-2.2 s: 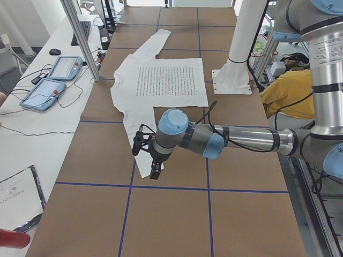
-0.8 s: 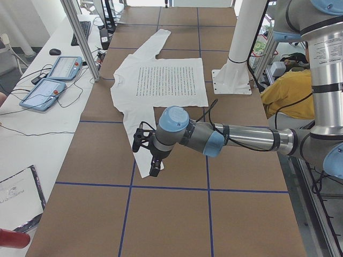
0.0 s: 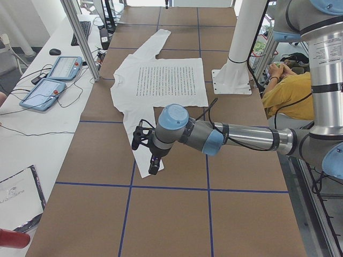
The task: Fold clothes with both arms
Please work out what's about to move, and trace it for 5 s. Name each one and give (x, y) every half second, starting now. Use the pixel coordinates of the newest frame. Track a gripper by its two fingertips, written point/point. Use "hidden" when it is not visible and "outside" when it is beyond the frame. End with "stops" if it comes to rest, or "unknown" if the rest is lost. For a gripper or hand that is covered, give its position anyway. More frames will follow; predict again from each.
robot's left gripper: (151, 171)/(154, 152) (150, 170)/(154, 151) (150, 169)/(154, 150) (152, 166)/(156, 147) (151, 164)/(155, 146) stops
robot's right gripper: (167, 9)/(167, 5) (167, 10)/(167, 6) (167, 14)/(167, 10) (164, 20)/(164, 16) (161, 23)/(162, 19) (159, 26)/(160, 22) (160, 29)/(161, 25) (159, 28)/(161, 25) (160, 29)/(161, 26) (161, 30)/(162, 27) (161, 31)/(162, 28)

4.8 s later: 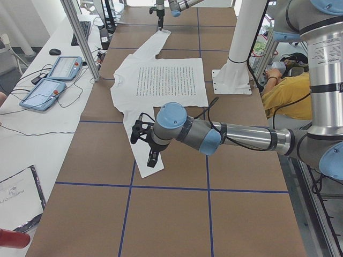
robot's right gripper: (161, 30)/(162, 28) (162, 30)/(162, 30) (161, 30)/(161, 30) (158, 28)/(158, 28) (151, 34)/(151, 34) (142, 50)/(143, 50) (140, 72)/(140, 72) (145, 80)/(145, 80) (149, 84)/(149, 84) (148, 85)/(149, 85) (147, 87)/(147, 87)

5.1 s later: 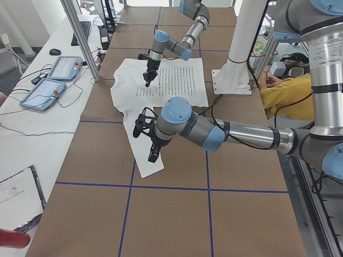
robot's left gripper: (150, 158)/(156, 140) (150, 158)/(156, 139) (151, 159)/(156, 141) (151, 164)/(155, 145) (147, 164)/(149, 147) (144, 170)/(146, 155) (142, 172)/(144, 157) (142, 173)/(143, 160) (143, 176)/(144, 163) (143, 175)/(144, 163) (146, 176)/(148, 163)
robot's right gripper: (147, 87)/(147, 87) (147, 87)/(147, 87) (144, 87)/(150, 85) (142, 77)/(151, 76) (146, 55)/(154, 54) (150, 42)/(157, 41) (152, 40)/(160, 39) stops

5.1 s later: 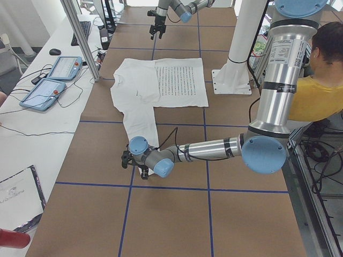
white printed long-sleeve shirt: (154, 95) (154, 95) (154, 95) (154, 93) (155, 91) (156, 89) (156, 85) (157, 82) stops
robot's left gripper: (147, 176)/(148, 163) (147, 178)/(148, 166) (146, 176)/(147, 168) (144, 166)/(144, 166) (139, 133)/(139, 133) (147, 91)/(146, 91) (151, 64)/(151, 64) (148, 48)/(148, 47) (154, 48)/(154, 47) (157, 50)/(157, 50) (157, 51)/(157, 50)
robot's right gripper: (152, 40)/(160, 39) (152, 39)/(159, 38) (152, 39)/(159, 38) (152, 39)/(159, 38) (153, 39)/(160, 38) (156, 36)/(163, 35) (158, 33)/(164, 30) stops

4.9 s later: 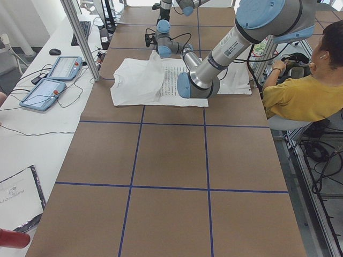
robot's left gripper: (157, 51)/(157, 51) (160, 50)/(159, 47) (162, 49)/(160, 40) (164, 49)/(163, 40) (162, 68)/(162, 59) (160, 78)/(161, 69) stops
robot's right gripper: (159, 32)/(165, 29) (159, 32)/(164, 29) (159, 32)/(165, 29) (163, 35)/(168, 33) (178, 46)/(183, 43) (194, 53)/(199, 50) (198, 56)/(204, 53) (198, 60)/(203, 56) (198, 60)/(203, 57) (198, 60)/(202, 57) (200, 59)/(200, 59)

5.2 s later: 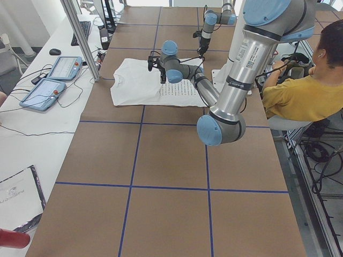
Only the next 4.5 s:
robot's left gripper: (162, 82)/(162, 73) (178, 93)/(176, 83) (195, 99)/(192, 90) (200, 101)/(195, 90) (203, 104)/(198, 93) (205, 107)/(200, 98) (207, 107)/(202, 99) (209, 108)/(204, 101) (209, 107)/(205, 102) (207, 105)/(207, 105)

